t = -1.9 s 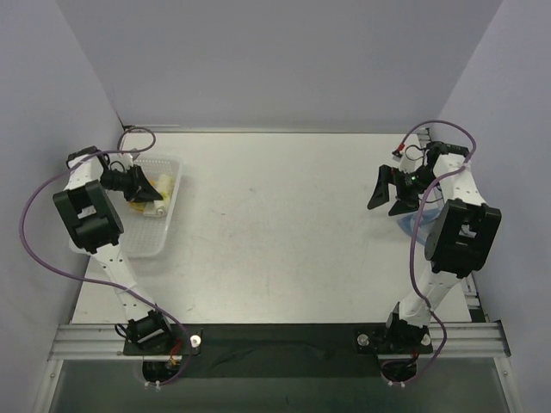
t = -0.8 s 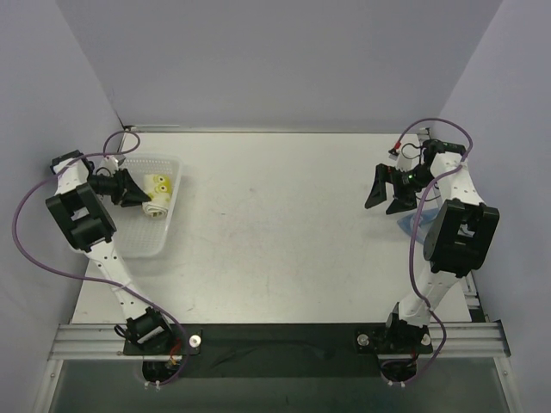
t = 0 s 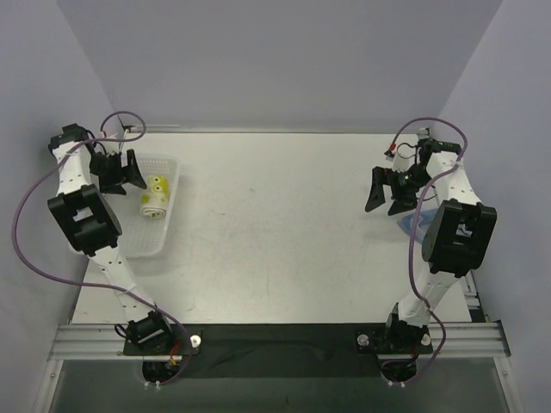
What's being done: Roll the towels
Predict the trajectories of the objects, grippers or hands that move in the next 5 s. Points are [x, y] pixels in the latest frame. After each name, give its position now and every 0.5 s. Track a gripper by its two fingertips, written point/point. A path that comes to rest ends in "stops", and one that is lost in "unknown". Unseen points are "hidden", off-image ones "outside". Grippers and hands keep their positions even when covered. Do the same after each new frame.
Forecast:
blue bear towel: [428, 228] [428, 228] [428, 228] [377, 223] [289, 218] [286, 213] [286, 213] [302, 221] [332, 222] [336, 224] [336, 224]
robot's left gripper: [126, 193]/[145, 187] [155, 163]/[177, 169] [168, 170]/[190, 176] [164, 168]/[186, 173] [178, 189]/[197, 189] [229, 209]/[245, 215] [240, 217]/[252, 222] [236, 219]/[236, 219] [215, 221]/[215, 221] [232, 208]/[240, 211] [236, 200]/[245, 203]
robot's right gripper: [367, 210]/[389, 214] [399, 218]/[428, 219] [400, 232]/[419, 234] [363, 221]/[365, 221] [291, 213]/[303, 211] [310, 219]/[326, 217] [315, 220]/[321, 221] [348, 208]/[350, 209] [371, 216]/[382, 218] [365, 231]/[376, 228] [355, 252]/[365, 246]

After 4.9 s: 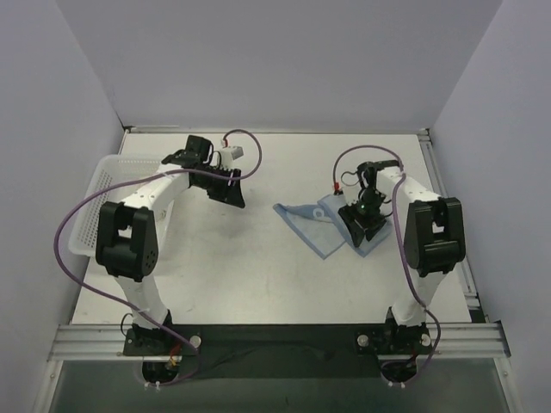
blue bear towel: [336, 224] [336, 226] [337, 223] [341, 218] [332, 224] [312, 228] [311, 230] [310, 233] [307, 239] [303, 236] [286, 223]
robot's left gripper: [236, 202]/[245, 205] [260, 209]/[267, 217] [309, 240]/[310, 254] [326, 243]/[326, 253] [283, 267]/[283, 267] [244, 264]/[244, 269] [249, 267]/[248, 276] [245, 277]/[245, 278] [222, 269]/[222, 275] [242, 231]/[244, 234] [220, 204]/[223, 206]
robot's right gripper: [357, 245]/[367, 240] [365, 257]/[367, 256] [363, 228]/[365, 228] [377, 206]/[378, 207] [394, 197]/[396, 198] [386, 225]/[387, 226] [386, 229]/[387, 230] [385, 246]/[386, 246] [380, 235]/[391, 236] [358, 217]/[362, 217] [350, 207]/[353, 207]

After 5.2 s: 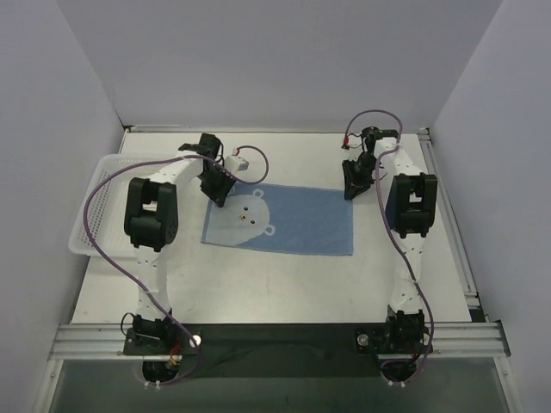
robot's left gripper: [219, 203]/[223, 206] [217, 201]/[219, 202] [211, 236]/[212, 236] [209, 242]/[209, 242] [206, 251]/[210, 254] [209, 184]/[216, 188] [204, 185]/[212, 190] [205, 189]/[214, 194] [211, 193]/[211, 193] [213, 184]/[213, 184] [203, 208]/[203, 208]
robot's right gripper: [346, 199]/[350, 198] [349, 201]/[355, 201] [340, 242]/[343, 242] [350, 251]/[353, 250] [348, 252]/[359, 247] [350, 181]/[360, 179] [337, 194]/[346, 192] [340, 195]/[341, 195] [341, 195]/[343, 195] [350, 186]/[351, 186] [355, 210]/[357, 209]

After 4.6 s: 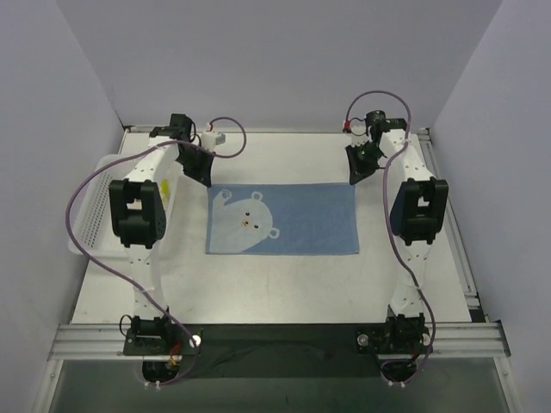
blue bear towel: [282, 219] [282, 231] [282, 237] [282, 241] [283, 245] [283, 245] [285, 242] [288, 237] [288, 237] [288, 237] [299, 233]
robot's left gripper: [210, 185]/[210, 185] [202, 222]/[202, 222] [204, 237]/[204, 237] [205, 237]/[205, 237] [207, 253]/[207, 253] [204, 237]/[209, 243] [212, 244]/[213, 245] [224, 235]/[233, 240] [221, 224]/[233, 232] [217, 223]/[229, 231] [223, 226]/[234, 233]
robot's right gripper: [351, 183]/[353, 183] [355, 224]/[356, 224] [353, 231]/[354, 231] [356, 233]/[358, 232] [357, 245]/[359, 244] [358, 235]/[367, 230] [348, 237]/[354, 235] [362, 220]/[373, 219] [359, 229]/[369, 230] [358, 235]/[360, 235] [372, 222]/[374, 222]

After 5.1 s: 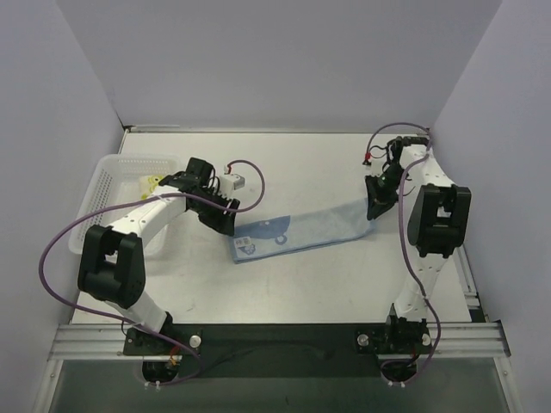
blue bear towel: [302, 231] [289, 235] [282, 237] [282, 236] [281, 233] [281, 231] [281, 231] [279, 232] [277, 234] stops
robot's left gripper: [223, 226]/[234, 233] [216, 235]/[226, 238] [216, 241]/[226, 244] [233, 249]/[241, 253] [236, 224]/[242, 226] [242, 217]/[249, 220] [244, 222]/[250, 224] [244, 208]/[253, 212] [246, 216]/[253, 227] [273, 265]/[275, 282] [286, 276]/[286, 281]
robot's right gripper: [368, 219]/[370, 219] [314, 222]/[315, 221] [296, 236]/[306, 234] [309, 202]/[319, 199] [329, 242]/[335, 242] [323, 225]/[332, 225] [321, 237]/[324, 237] [309, 263]/[312, 263] [299, 213]/[303, 213] [282, 243]/[283, 243] [286, 245]/[288, 246]

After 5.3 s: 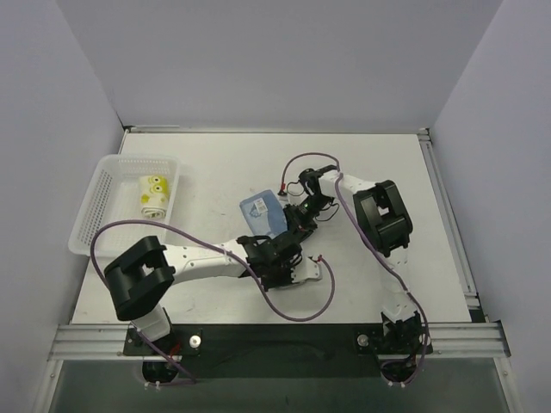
blue bear towel: [275, 238] [276, 243] [273, 232] [270, 227] [267, 224] [267, 223] [267, 223] [265, 224] [263, 229] [262, 236] [262, 236]
robot's left gripper: [279, 284]/[279, 284] [270, 285]/[270, 285] [266, 257]/[266, 257] [258, 246]/[258, 246] [254, 243]/[254, 243] [241, 229]/[250, 233] [252, 235]/[259, 255] [264, 242]/[267, 263] [263, 262]/[263, 263] stops
robot's right gripper: [289, 247]/[291, 247] [292, 240]/[295, 240] [292, 237]/[298, 237] [295, 231]/[304, 232] [282, 240]/[290, 239] [282, 246]/[284, 246] [281, 242]/[283, 242] [277, 247]/[279, 247] [291, 233]/[301, 235] [319, 227]/[327, 216] [278, 270]/[278, 252]

